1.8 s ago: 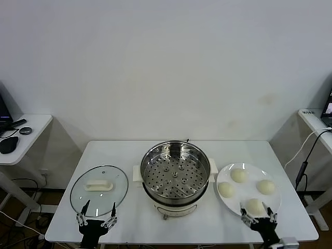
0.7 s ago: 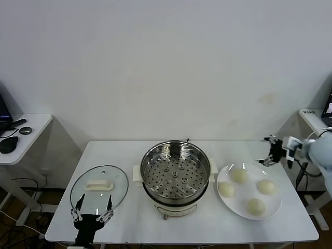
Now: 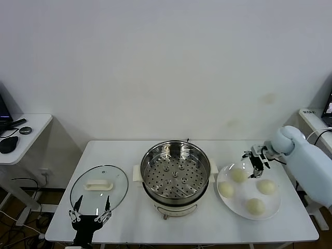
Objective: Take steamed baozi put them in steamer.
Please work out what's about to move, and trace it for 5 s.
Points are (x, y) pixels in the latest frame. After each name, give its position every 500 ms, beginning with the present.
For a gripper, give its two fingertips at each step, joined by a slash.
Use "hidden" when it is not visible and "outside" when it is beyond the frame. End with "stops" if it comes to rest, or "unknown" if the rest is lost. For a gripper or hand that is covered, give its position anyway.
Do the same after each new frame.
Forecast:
white baozi: (239, 175) (239, 175) (239, 175) (239, 174) (232, 160) (212, 132) (186, 130) (181, 141) (177, 151) (174, 159) (174, 159)
robot's left gripper: (82, 195)/(108, 196) (82, 196)/(108, 197) (82, 197)/(108, 197) (82, 196)/(108, 197) (82, 191)/(108, 191) (78, 186)/(105, 186) (76, 185)/(103, 183) (77, 185)/(103, 183) (77, 185)/(103, 184) (77, 185)/(103, 184) (80, 183)/(106, 182)
robot's right gripper: (241, 162)/(247, 178) (238, 166)/(245, 182) (237, 167)/(243, 183) (238, 171)/(241, 181) (237, 160)/(239, 168) (204, 123)/(209, 132) (180, 133)/(190, 138) (175, 149)/(186, 151) (169, 157)/(180, 158) (165, 155)/(183, 158) (172, 135)/(189, 146)

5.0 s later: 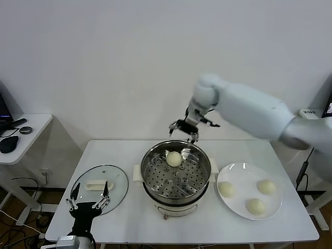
white baozi: (226, 189) (226, 189) (226, 189) (226, 189) (226, 189) (226, 189) (226, 189) (228, 186) (232, 171) (207, 145) (177, 157)
robot's left gripper: (80, 183)/(106, 182) (83, 183)/(109, 182) (82, 189)/(108, 188) (82, 192)/(107, 191) (83, 192)/(108, 192) (83, 193)/(108, 192) (84, 193)/(109, 192) (86, 192)/(111, 192) (85, 187)/(110, 186) (84, 181)/(110, 180) (85, 178)/(112, 178)
robot's right gripper: (172, 135)/(189, 146) (218, 130)/(226, 148) (233, 155)/(239, 173) (227, 172)/(233, 189) (226, 178)/(231, 195) (224, 181)/(229, 198) (225, 182)/(228, 196) (228, 181)/(231, 193) (230, 165)/(233, 177) (204, 141)/(209, 153) (170, 151)/(175, 162)

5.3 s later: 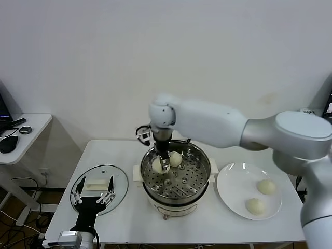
white baozi: (160, 165) (156, 174) stops
white baozi: (255, 206) (255, 206) (255, 206) (255, 206) (255, 206) (255, 206) (255, 206) (255, 206) (256, 206) (248, 192) (228, 159)
robot's left gripper: (85, 177)/(111, 176) (85, 176)/(111, 176) (85, 177)/(111, 176) (83, 181)/(109, 181) (85, 189)/(110, 189) (85, 192)/(110, 192) (86, 193)/(110, 192) (86, 193)/(111, 192) (87, 193)/(111, 193) (87, 192)/(111, 191) (82, 185)/(107, 184)
robot's right gripper: (159, 161)/(163, 173) (154, 169)/(159, 181) (157, 158)/(163, 175) (198, 139)/(204, 158) (243, 166)/(248, 186) (252, 185)/(258, 205) (252, 193)/(259, 212) (250, 197)/(257, 214) (252, 200)/(257, 213) (252, 196)/(256, 205) (229, 159)/(233, 167)

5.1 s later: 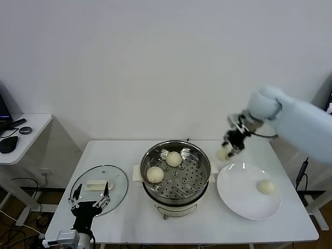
white baozi: (224, 153) (187, 154) (176, 171) (175, 179) (174, 187) stops
robot's left gripper: (81, 184)/(106, 183) (79, 184)/(105, 182) (79, 184)/(105, 182) (80, 186)/(106, 184) (79, 185)/(105, 183) (79, 185)/(105, 183) (83, 184)/(108, 183) (83, 186)/(108, 185) (83, 192)/(108, 191) stops
robot's right gripper: (221, 150)/(225, 159) (180, 152)/(187, 160) (172, 169)/(181, 174) (171, 182)/(180, 185) (169, 190)/(179, 191) (164, 186)/(184, 189) (172, 153)/(190, 168) (233, 136)/(236, 156) (259, 158)/(262, 176) (262, 173)/(267, 191) (263, 178)/(268, 195)

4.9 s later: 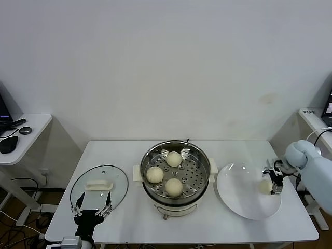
white baozi: (266, 187) (266, 187) (266, 185) (255, 172) (220, 148) (191, 151) (186, 165) (191, 170) stops
robot's left gripper: (84, 193)/(109, 192) (84, 193)/(109, 192) (85, 192)/(109, 191) (86, 189)/(111, 188) (87, 183)/(112, 182) (86, 179)/(112, 179) (87, 179)/(112, 178) (88, 179)/(113, 178) (87, 179)/(112, 178) (85, 184)/(111, 183) (80, 184)/(105, 183)
robot's right gripper: (263, 177)/(268, 194) (263, 180)/(268, 196) (265, 183)/(267, 190) (257, 171)/(259, 177) (218, 144)/(220, 150) (190, 148)/(191, 155) (185, 163)/(186, 170) (191, 167)/(192, 176) (191, 156)/(192, 174) (191, 119)/(184, 136) (226, 104)/(209, 111)

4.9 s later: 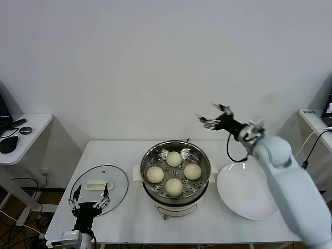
glass lid with cream handle: (99, 191) (99, 191) (99, 191) (99, 191) (99, 191) (99, 191) (99, 191) (99, 191) (98, 190) (93, 186) (87, 179)
robot's left gripper: (81, 185)/(106, 184) (69, 178)/(95, 181) (78, 169)/(89, 181) (88, 174)/(91, 187) (91, 176)/(94, 189) (89, 171)/(93, 184) (90, 169)/(94, 181) (90, 167)/(95, 179) (91, 169)/(95, 177) (88, 170)/(89, 172) (74, 159)/(75, 161)
robot's right gripper: (213, 102)/(197, 112) (259, 140)/(240, 140) (261, 165)/(241, 163) (255, 172)/(236, 171) (258, 175)/(239, 174) (260, 177)/(240, 176) (261, 178)/(241, 177) stops

